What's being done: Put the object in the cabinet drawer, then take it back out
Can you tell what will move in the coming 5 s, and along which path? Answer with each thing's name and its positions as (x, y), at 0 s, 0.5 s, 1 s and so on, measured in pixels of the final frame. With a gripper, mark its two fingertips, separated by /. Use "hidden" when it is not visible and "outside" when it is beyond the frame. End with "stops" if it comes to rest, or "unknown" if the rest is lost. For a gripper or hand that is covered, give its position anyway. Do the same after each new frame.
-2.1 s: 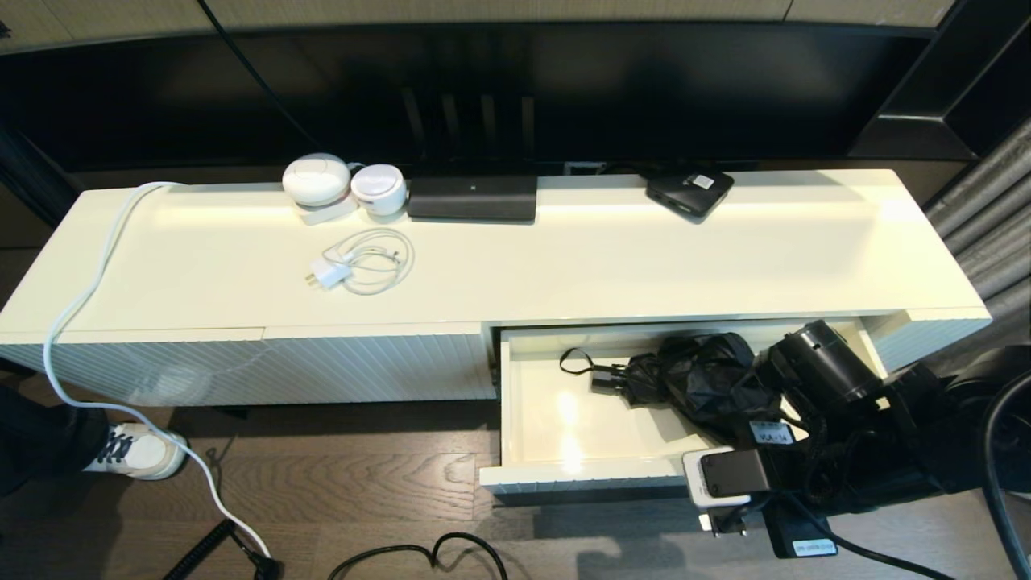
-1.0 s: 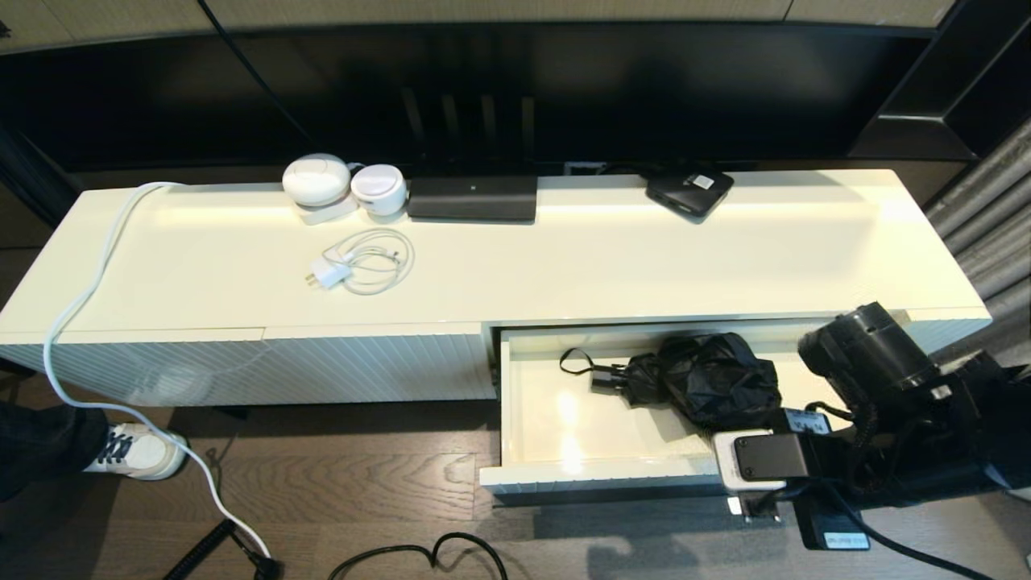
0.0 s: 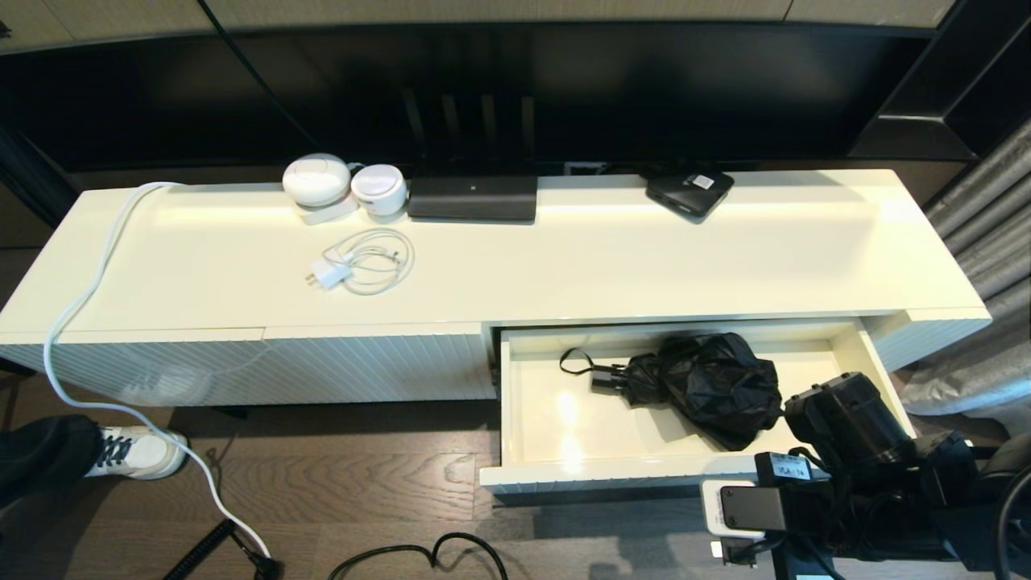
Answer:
white ribbed drawer: (702, 409) (702, 409) (702, 409) (701, 406) (699, 396) (697, 384) (695, 372) (692, 364) (690, 359) stops
black folded umbrella: (701, 385) (701, 385) (701, 385) (700, 381) (698, 372) (694, 358) (691, 345) (689, 333) (685, 323) (683, 314) hidden
robot's right gripper: (730, 522)/(730, 520) (715, 514)/(715, 511) (704, 498)/(704, 495) (701, 484)/(701, 482) (700, 468)/(700, 466) (700, 445)/(700, 443) (695, 425)/(695, 423) (693, 404)/(693, 402) (692, 386)/(692, 385) (684, 370)/(684, 369) (681, 360)/(681, 358)

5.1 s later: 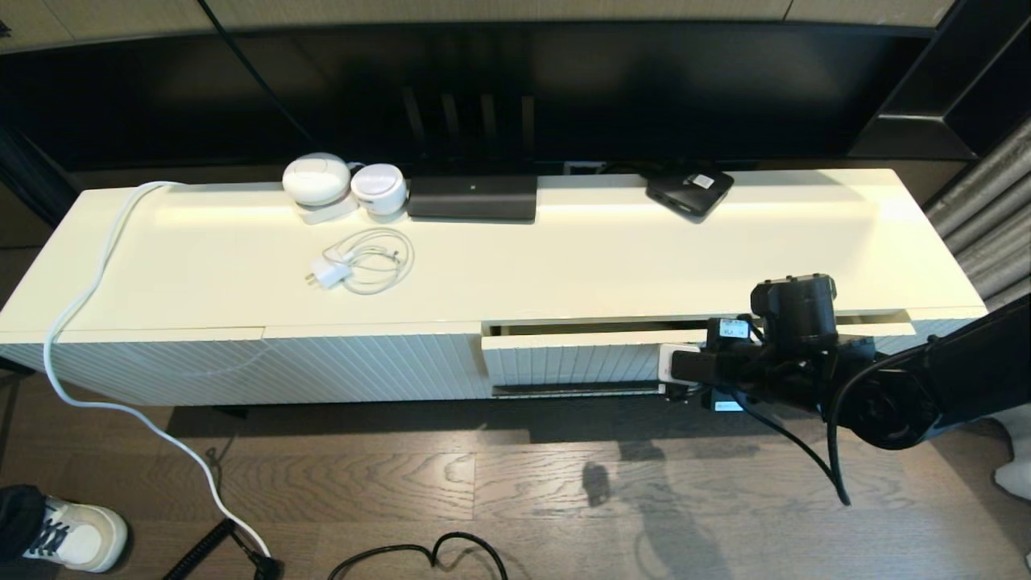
robot's right gripper: (680, 357)/(681, 355) (680, 346)/(681, 344) (680, 339)/(680, 338) (726, 389)/(725, 387) (891, 509)/(890, 506) outside outside (774, 462)/(773, 460) (699, 440)/(699, 438) (679, 442)/(685, 416) (687, 491)/(691, 427)

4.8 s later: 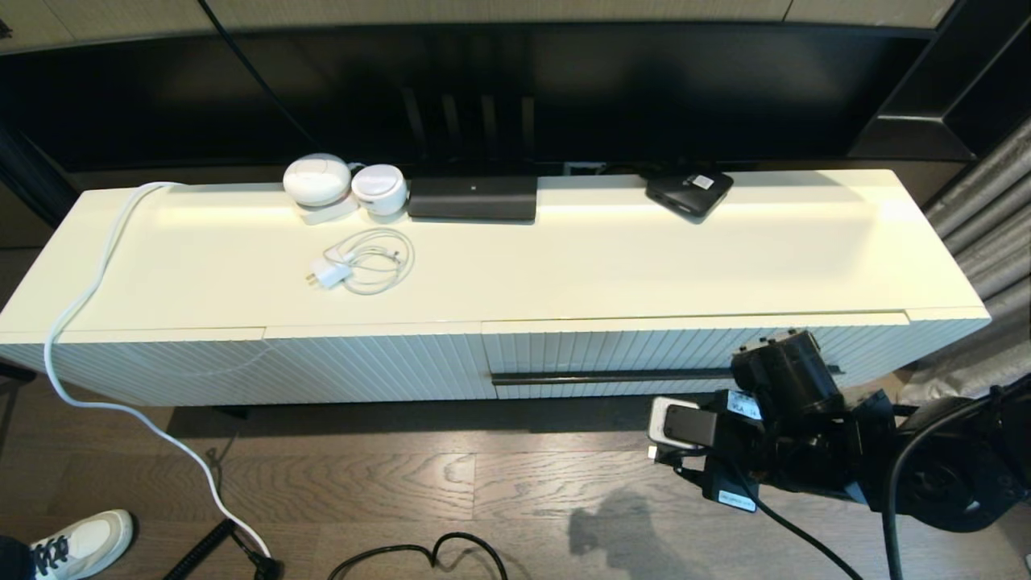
robot's right gripper: (679, 470)/(688, 418) (697, 496)/(694, 422) (681, 494)/(671, 417) (689, 498)/(677, 420) (680, 484)/(670, 410) (674, 469)/(667, 398) (673, 464)/(667, 395) (670, 453)/(666, 385) (665, 449)/(660, 383) (662, 444)/(659, 379) (657, 432)/(656, 368)

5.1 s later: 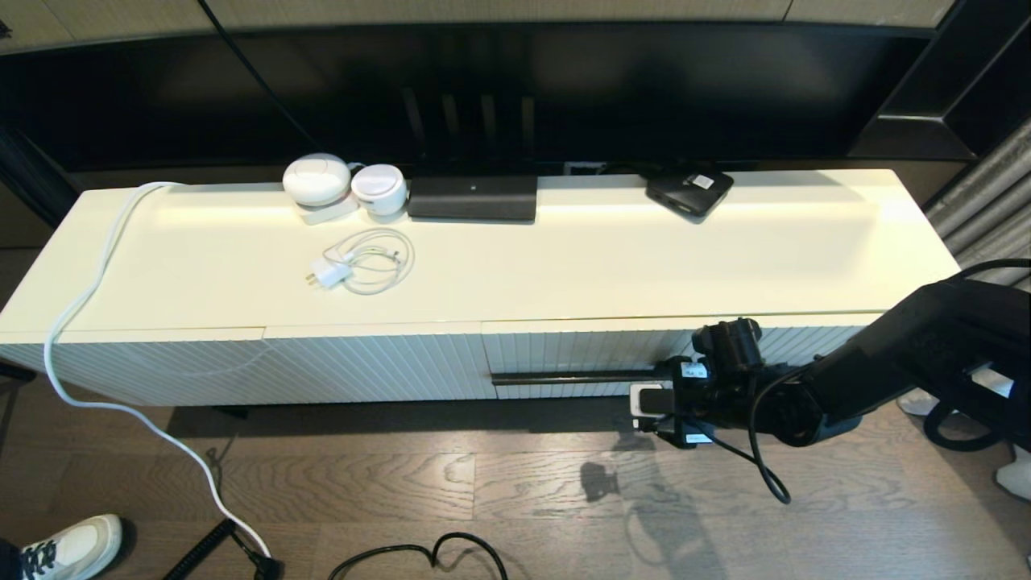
robot's right gripper: (657, 433)/(656, 369) (656, 434)/(655, 370) (654, 434)/(653, 371) (654, 442)/(652, 378) (661, 460)/(657, 394) (661, 477)/(654, 408) (683, 491)/(673, 415) (772, 519)/(755, 418) (898, 540)/(874, 428) (847, 451)/(847, 449) (759, 422)/(759, 420)

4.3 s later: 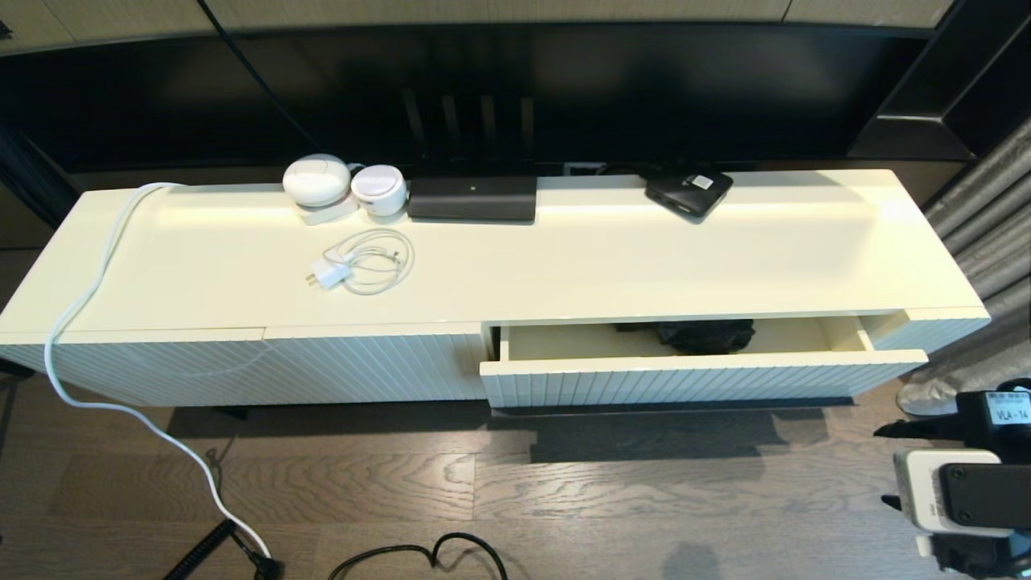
black folded umbrella: (685, 317) (685, 317) (685, 317) (685, 317) (685, 317) (685, 317) (685, 317) (685, 317) (687, 325) (688, 333) (690, 339)
robot's right gripper: (886, 498)/(877, 437) (776, 431)/(776, 428) (734, 400)/(734, 398) (712, 378)/(712, 377) (706, 368)/(706, 366) (711, 364)/(711, 362) (718, 356)/(718, 354) (714, 355)/(714, 354) (713, 366)/(713, 364) (726, 389)/(726, 387) (746, 419)/(746, 417)

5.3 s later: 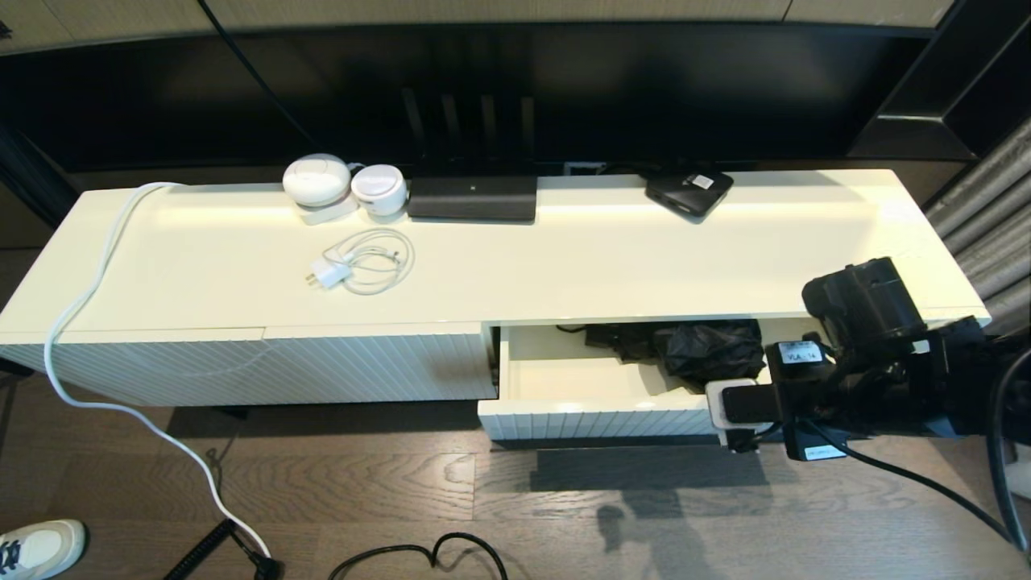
white ribbed drawer: (694, 371) (694, 371) (694, 371) (694, 371) (694, 371) (694, 371) (694, 371) (694, 371) (695, 373) (697, 381) (700, 393)
black folded umbrella: (691, 343) (691, 343) (691, 343) (691, 343) (691, 343) (691, 343) (691, 343) (691, 343) (692, 346) (694, 354) (697, 367)
robot's right gripper: (750, 402)/(750, 400) (730, 377)/(730, 375) (708, 381)/(708, 379) (719, 396)/(719, 394) (739, 431)/(739, 429) (760, 417)/(759, 415) (723, 381)/(723, 380) (704, 380)/(703, 378) (705, 393)/(704, 391) (714, 413)/(714, 412) (725, 438)/(724, 436)

